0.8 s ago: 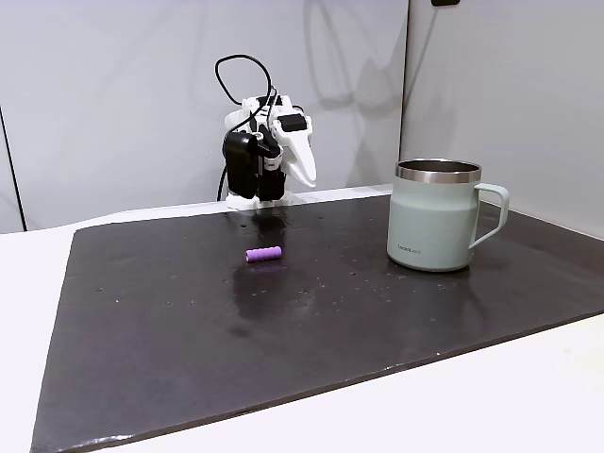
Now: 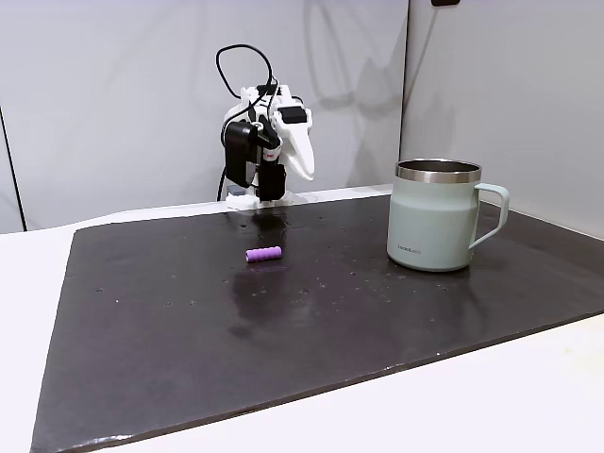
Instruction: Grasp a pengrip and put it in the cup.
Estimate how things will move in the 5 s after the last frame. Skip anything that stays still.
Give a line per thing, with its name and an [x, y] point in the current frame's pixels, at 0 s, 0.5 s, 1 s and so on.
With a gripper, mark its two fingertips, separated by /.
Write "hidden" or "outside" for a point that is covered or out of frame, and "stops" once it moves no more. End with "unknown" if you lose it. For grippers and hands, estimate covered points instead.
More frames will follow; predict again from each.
purple pen grip: [263, 254] [263, 254] [263, 254] [263, 254] [263, 254] [264, 255] [266, 256] [268, 233] [274, 173] [280, 113] [303, 83]
white robot gripper: [312, 176]/[310, 180] [300, 142]/[297, 147] [286, 147]/[282, 151] [274, 171]/[267, 171] [268, 230]/[256, 220] [269, 261]/[254, 247] [269, 270]/[258, 258] [267, 239]/[263, 234] [273, 177]/[269, 173] [279, 115]/[275, 112] [303, 84]/[298, 82]

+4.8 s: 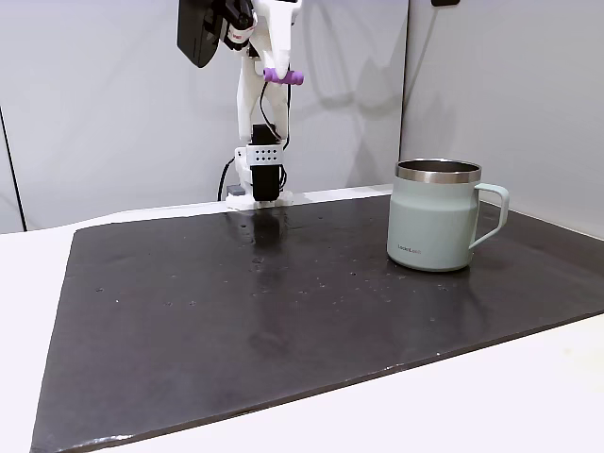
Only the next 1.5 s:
purple pen grip: [283, 76] [333, 93] [382, 109] [422, 122]
white robot gripper: [282, 77]/[278, 76] [333, 95]/[327, 92] [384, 112]/[375, 109] [425, 126]/[413, 123]

